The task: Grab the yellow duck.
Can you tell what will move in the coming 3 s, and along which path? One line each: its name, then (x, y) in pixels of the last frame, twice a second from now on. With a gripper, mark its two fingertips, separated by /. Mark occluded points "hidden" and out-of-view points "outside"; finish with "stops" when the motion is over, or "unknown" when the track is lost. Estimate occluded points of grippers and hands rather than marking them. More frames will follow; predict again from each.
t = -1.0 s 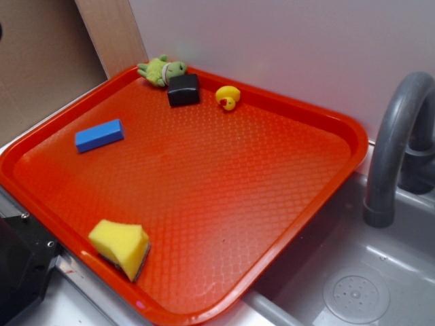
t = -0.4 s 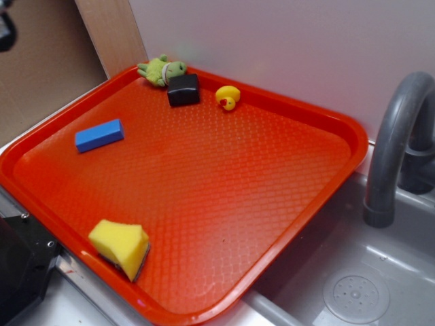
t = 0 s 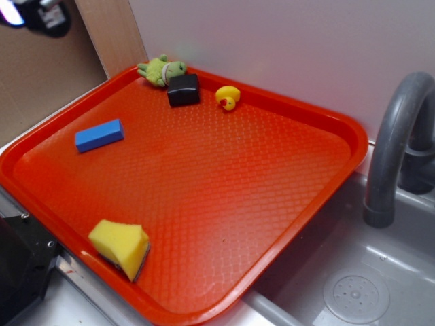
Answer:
robot's right gripper: (24, 25)/(55, 33) (92, 27)/(128, 37) (136, 52)/(170, 66) (171, 78)/(203, 96) (210, 80)/(240, 101) (217, 91)/(237, 107) (218, 95)/(235, 108)

